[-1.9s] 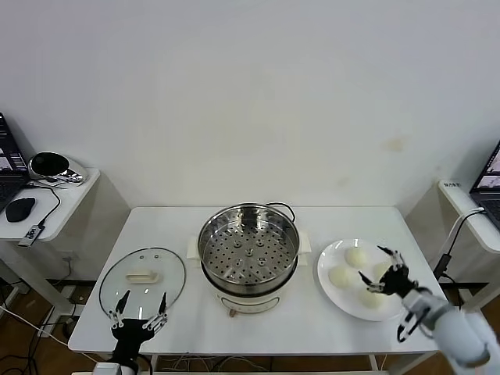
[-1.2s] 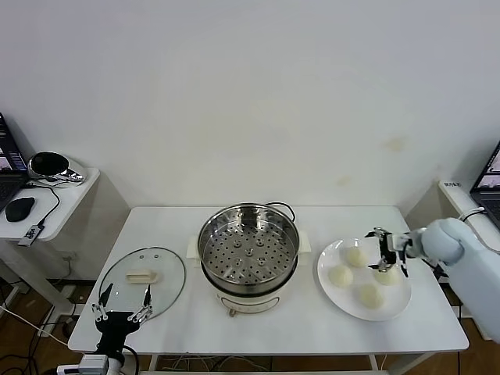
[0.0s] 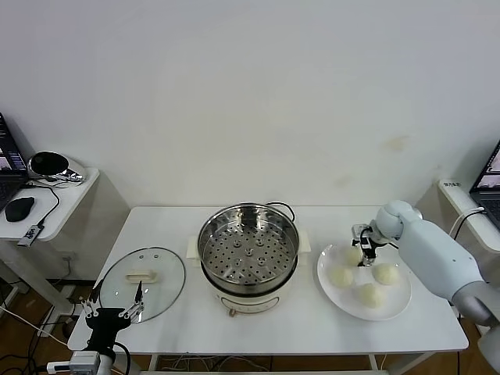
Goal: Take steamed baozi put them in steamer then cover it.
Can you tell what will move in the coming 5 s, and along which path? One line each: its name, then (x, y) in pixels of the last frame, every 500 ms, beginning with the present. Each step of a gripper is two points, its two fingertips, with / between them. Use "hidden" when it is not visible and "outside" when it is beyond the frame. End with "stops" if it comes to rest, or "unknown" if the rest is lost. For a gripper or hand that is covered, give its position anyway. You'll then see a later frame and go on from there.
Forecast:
white baozi: (355, 256) (350, 245) (328, 210) (270, 200) (246, 219) (245, 224) (245, 229) stops
robot's left gripper: (101, 278)/(139, 280) (101, 277)/(139, 279) (101, 274)/(140, 276) (98, 271)/(137, 272) (93, 272)/(132, 273) (94, 271)/(133, 272) (90, 268)/(130, 269) (90, 261)/(130, 262) (89, 260)/(129, 261) (84, 263)/(124, 264) (82, 264)/(123, 265)
robot's right gripper: (354, 248)/(359, 266) (352, 232)/(357, 249) (309, 187)/(317, 206) (248, 200)/(262, 215) (236, 220)/(255, 229) (236, 226)/(259, 233) (244, 206)/(270, 220) (311, 203)/(326, 230) (349, 237)/(358, 265) (347, 259)/(355, 286) (338, 265)/(345, 291)

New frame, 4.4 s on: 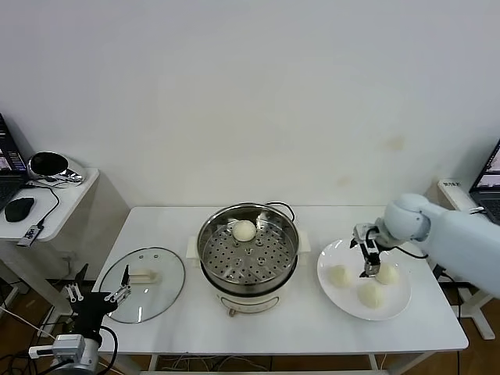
white baozi: (341, 276) (340, 275) (340, 275) (345, 264) (320, 216) (255, 220) (239, 233) (222, 247) (219, 249) stops
robot's right gripper: (350, 255)/(358, 283) (338, 264)/(346, 290) (338, 268)/(343, 288) (342, 248)/(347, 266) (304, 206)/(308, 225) (248, 215)/(250, 234) (224, 231)/(226, 250) (219, 234)/(221, 260) (263, 214)/(269, 242) (339, 228)/(349, 257) (371, 258)/(381, 288)

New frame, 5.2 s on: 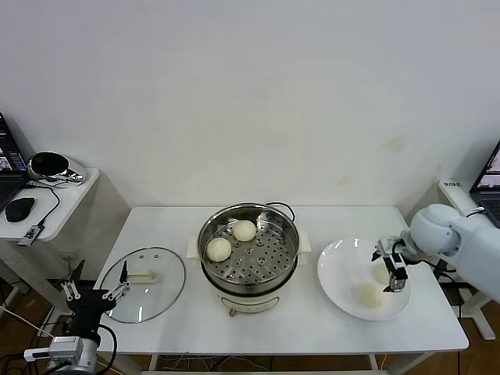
white baozi: (372, 295) (372, 295) (372, 295) (372, 286) (348, 229) (285, 216) (249, 247) (246, 266) (248, 270) stops
robot's left gripper: (81, 258)/(123, 259) (78, 259)/(121, 259) (78, 259)/(120, 260) (78, 257)/(120, 258) (77, 255)/(120, 256) (73, 255)/(116, 255) (68, 256)/(112, 255) (68, 257)/(112, 255) (67, 255)/(111, 254) (73, 251)/(116, 251) (78, 251)/(121, 251)
robot's right gripper: (375, 267)/(385, 297) (371, 282)/(380, 310) (370, 287)/(377, 311) (371, 277)/(377, 296) (345, 213)/(350, 232) (271, 210)/(283, 229) (240, 244)/(259, 257) (238, 265)/(260, 274) (241, 244)/(271, 257) (298, 205)/(315, 232) (365, 230)/(373, 259)

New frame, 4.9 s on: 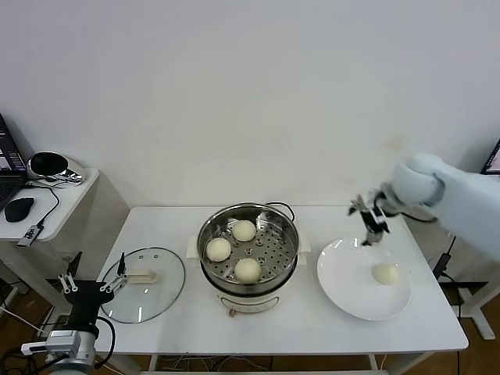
white baozi: (386, 273) (386, 273) (386, 273) (385, 273) (385, 267) (366, 252) (315, 226) (275, 228) (272, 240) (273, 246) (273, 247)
robot's right gripper: (356, 223)/(365, 251) (387, 249)/(396, 277) (387, 260)/(395, 286) (384, 264)/(391, 288) (385, 266)/(389, 282) (377, 236)/(380, 252) (314, 206)/(317, 226) (274, 222)/(275, 242) (274, 234)/(276, 253) (275, 232)/(276, 259) (274, 215)/(272, 245)

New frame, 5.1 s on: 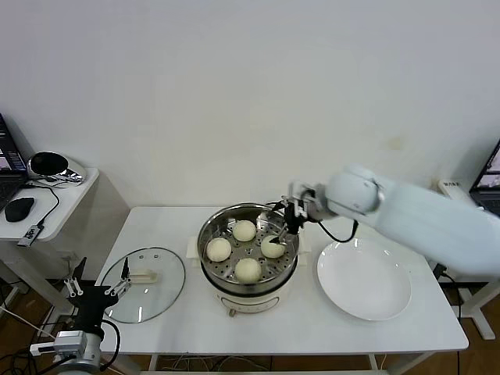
glass lid with cream handle: (143, 284) (143, 284) (143, 284) (143, 284) (143, 284) (143, 284) (143, 283) (142, 282) (133, 280) (113, 268) (123, 245)
robot's left gripper: (83, 256)/(124, 256) (90, 259)/(131, 259) (93, 268)/(131, 277) (116, 271)/(131, 289) (125, 262)/(132, 281) (134, 252)/(138, 270) (134, 246)/(138, 263) (138, 252)/(139, 258) (130, 255)/(131, 256) (96, 243)/(98, 245) (99, 207)/(101, 210)
robot's right gripper: (272, 211)/(268, 242) (283, 187)/(263, 214) (367, 212)/(334, 224) (450, 249)/(409, 248) (478, 270)/(434, 264) (485, 278)/(440, 272) (483, 282)/(439, 275) (479, 282)/(435, 276) (475, 279)/(431, 274) (463, 275)/(420, 271) (449, 273)/(408, 271)

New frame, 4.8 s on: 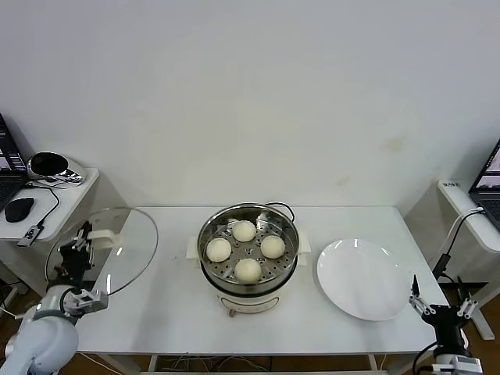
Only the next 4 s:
glass lid with cream handle: (102, 252) (155, 234) (206, 231) (238, 233) (247, 239) (248, 243) stops
robot's left gripper: (87, 221)/(89, 223) (137, 200)/(139, 202) (199, 196)/(200, 198) (233, 199)/(234, 201) (242, 204)/(242, 206) (243, 209)/(244, 212) (243, 206)/(243, 212) (236, 207)/(243, 226) (208, 231)/(237, 250)
robot's right gripper: (455, 274)/(413, 271) (441, 274)/(401, 271) (435, 277)/(396, 275) (432, 280)/(393, 278) (431, 280)/(392, 278) (428, 281)/(390, 279) (426, 281)/(388, 279) (423, 282)/(385, 280) (416, 280)/(378, 280)

